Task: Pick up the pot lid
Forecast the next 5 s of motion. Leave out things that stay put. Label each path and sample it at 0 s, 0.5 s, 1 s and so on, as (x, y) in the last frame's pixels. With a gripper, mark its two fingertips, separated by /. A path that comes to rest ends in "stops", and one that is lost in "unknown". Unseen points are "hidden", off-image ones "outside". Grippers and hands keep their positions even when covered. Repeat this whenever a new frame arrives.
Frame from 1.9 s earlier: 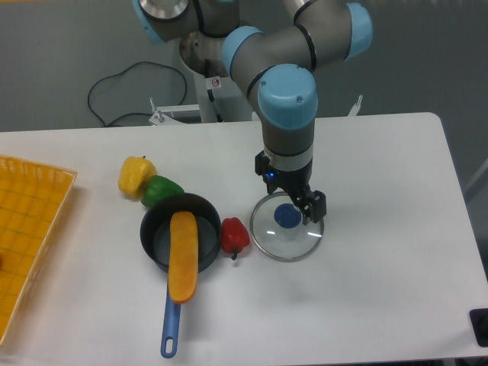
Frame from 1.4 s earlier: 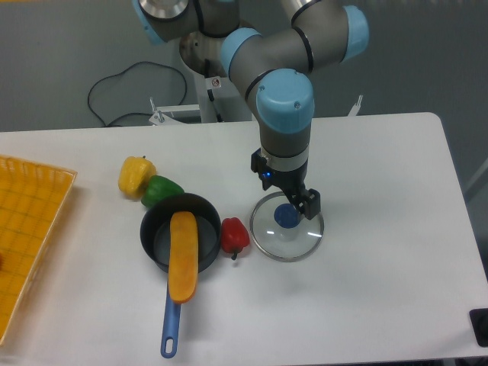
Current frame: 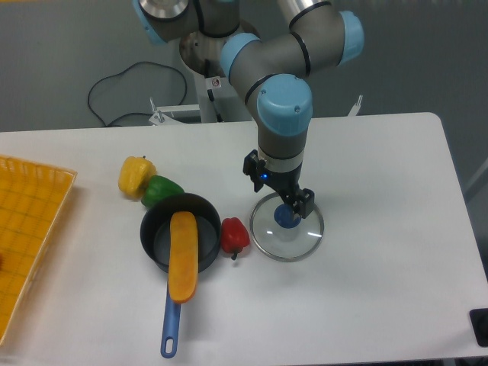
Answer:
gripper: (294, 216)/(261, 190) (295, 216)/(262, 190) (291, 216)/(258, 190) (290, 217)/(258, 191) (293, 218)/(263, 191) (297, 223)/(267, 197) (303, 232)/(274, 205) (301, 231)/(273, 205) (300, 231)/(272, 205) (304, 231)/(276, 205) (304, 231)/(277, 205)

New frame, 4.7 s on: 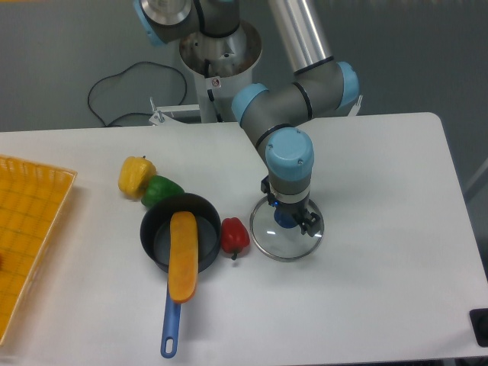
glass pot lid with blue knob: (287, 227) (287, 227) (287, 227) (287, 227) (287, 227) (287, 227) (287, 227) (287, 228) (290, 229) (294, 229) (298, 229)
gripper: (305, 231)/(277, 205) (304, 231)/(276, 205) (304, 231)/(276, 205) (304, 231)/(276, 205) (304, 231)/(276, 205) (303, 231)/(276, 206) (303, 231)/(277, 207) (301, 229)/(279, 210) (300, 229)/(281, 211) (304, 231)/(285, 214) (308, 232)/(289, 215)

